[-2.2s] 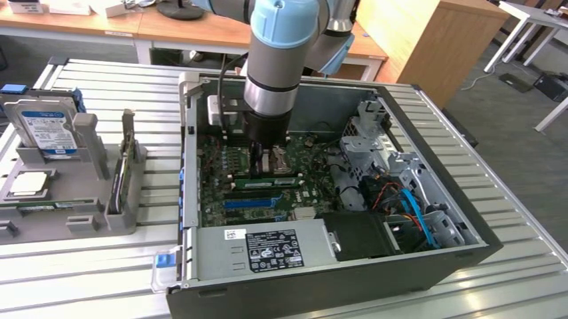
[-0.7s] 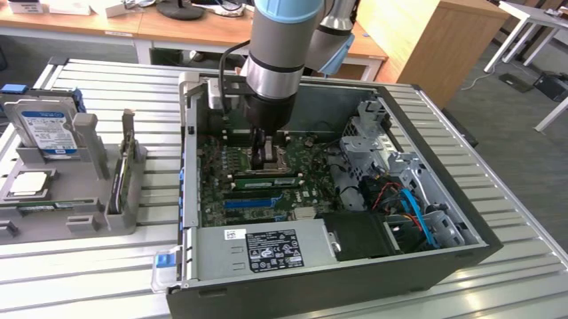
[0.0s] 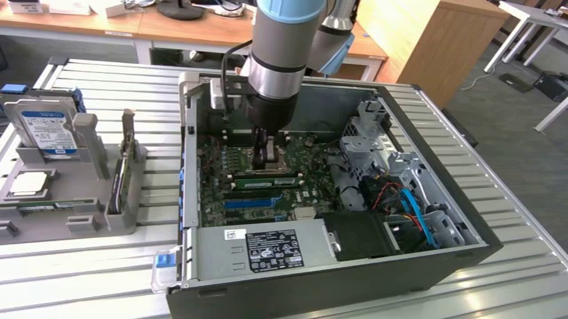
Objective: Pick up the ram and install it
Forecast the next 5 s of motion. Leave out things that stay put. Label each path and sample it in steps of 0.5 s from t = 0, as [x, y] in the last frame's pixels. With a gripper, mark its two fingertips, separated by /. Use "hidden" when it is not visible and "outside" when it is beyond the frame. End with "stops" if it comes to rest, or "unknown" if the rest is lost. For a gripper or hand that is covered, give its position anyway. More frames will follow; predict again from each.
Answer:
black robot gripper: [259, 169]/[259, 167] [262, 169]/[262, 167] [266, 168]/[266, 167] [270, 168]/[270, 167] [273, 168]/[273, 167] [277, 168]/[277, 167] stops

